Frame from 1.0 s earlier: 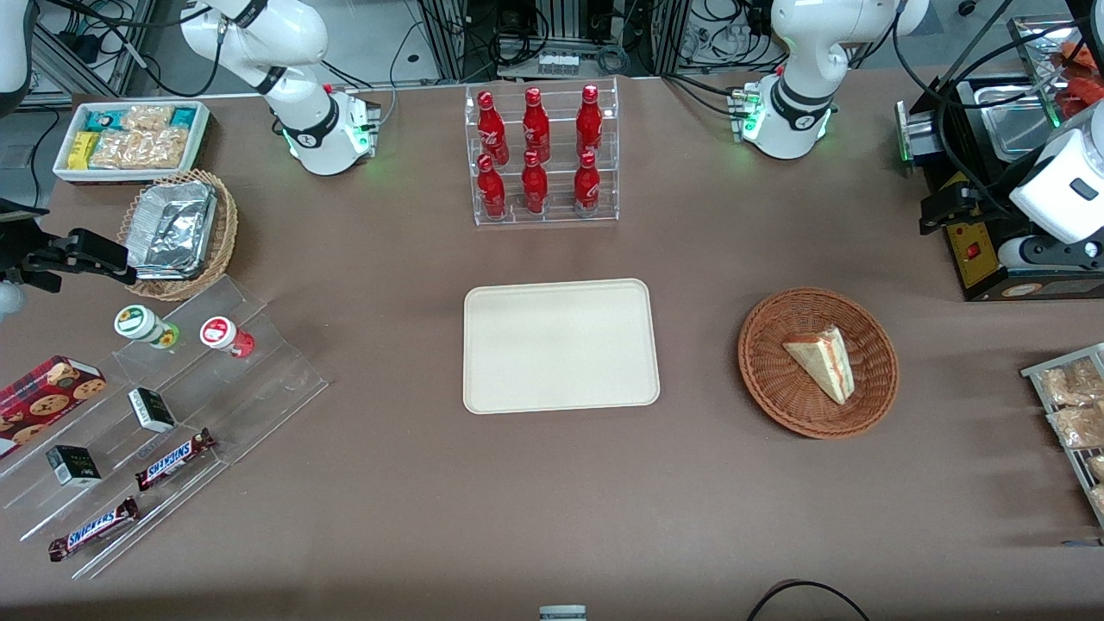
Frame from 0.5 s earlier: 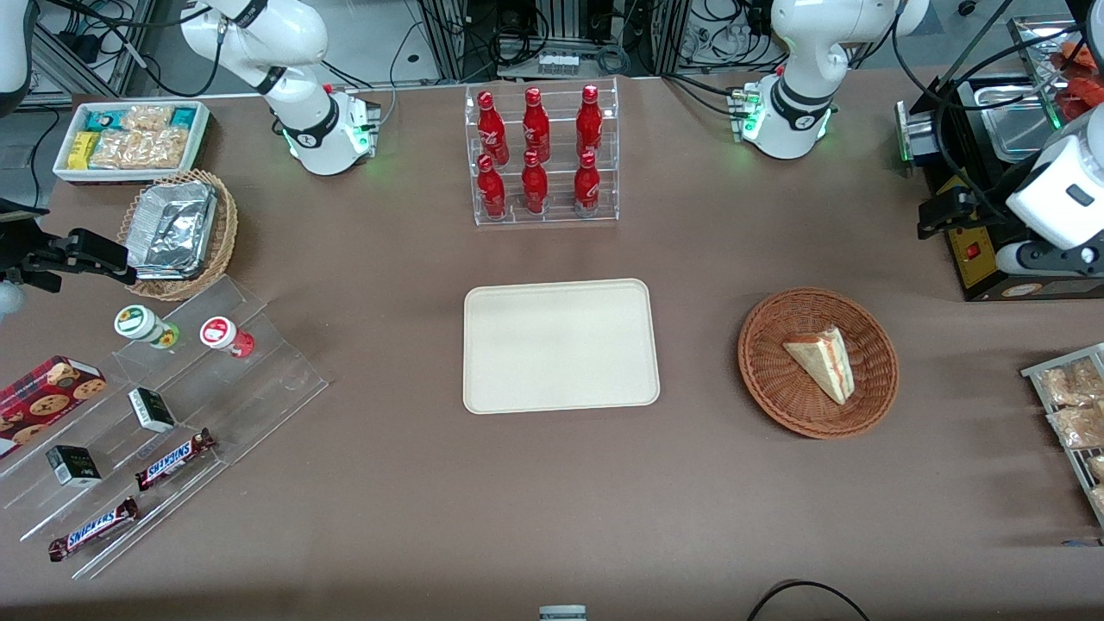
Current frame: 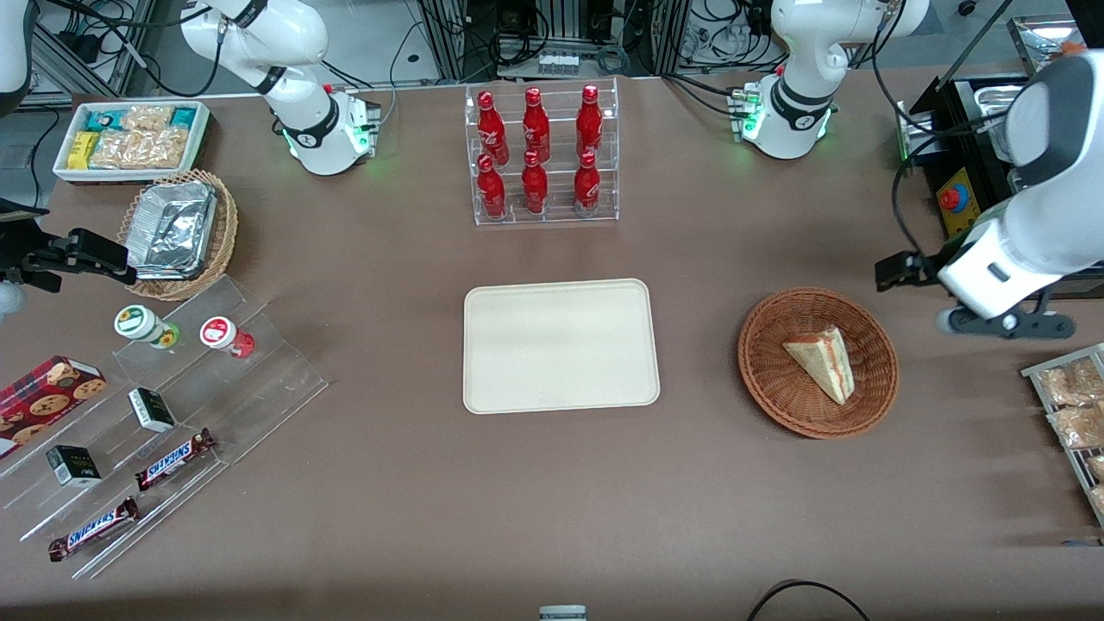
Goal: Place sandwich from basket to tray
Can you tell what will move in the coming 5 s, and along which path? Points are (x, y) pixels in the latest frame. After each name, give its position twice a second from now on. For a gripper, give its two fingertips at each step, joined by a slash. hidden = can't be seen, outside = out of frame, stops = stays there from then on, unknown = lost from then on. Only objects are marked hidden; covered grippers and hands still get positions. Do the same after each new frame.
triangular sandwich: (825, 362) (825, 362) (825, 362) (825, 362) (825, 362) (825, 362) (825, 362) (838, 362) (791, 362) (705, 360) (613, 357)
gripper: (882, 285)/(947, 288) (854, 327)/(914, 331) (826, 351)/(877, 336) (818, 363)/(860, 338) (811, 360)/(850, 336) (811, 356)/(842, 336) (820, 351)/(831, 344) (836, 345)/(843, 341) (790, 340)/(798, 337) (695, 329)/(703, 328) (608, 332)/(616, 331)

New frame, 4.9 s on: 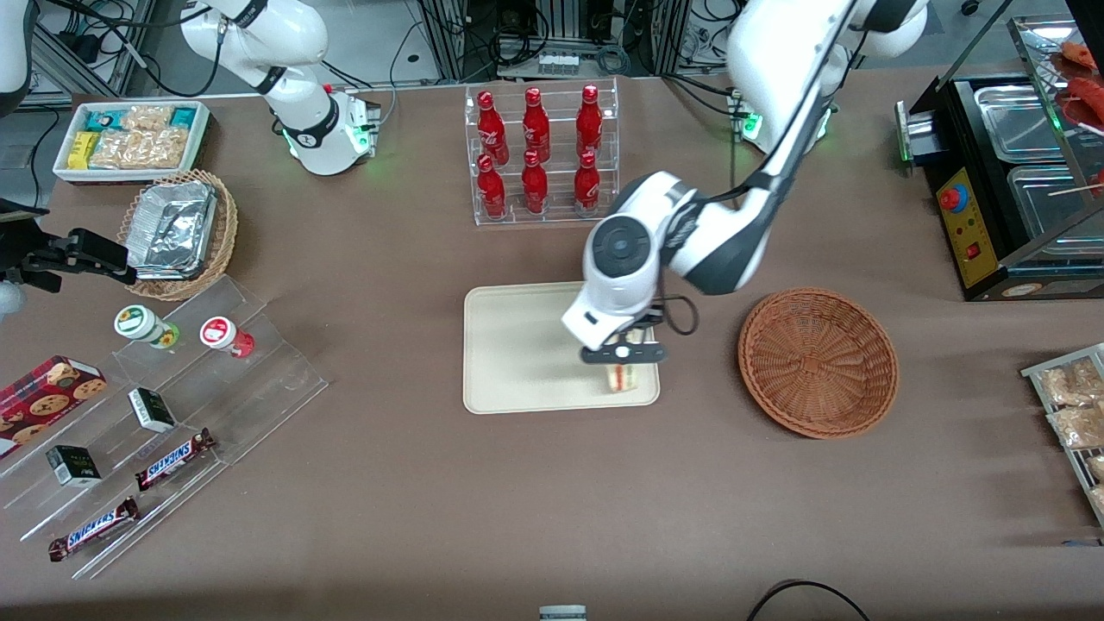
triangular sandwich: (621, 357) (570, 355) (558, 357) stops
gripper: (619, 331)/(626, 330) (565, 332)/(573, 332) (552, 336)/(559, 336) (552, 337)/(562, 337) (531, 336)/(573, 336) (528, 316)/(580, 316) (603, 352)/(660, 341) (714, 357)/(775, 347) (789, 330)/(852, 319) (853, 251)/(920, 249) (889, 174)/(961, 174)

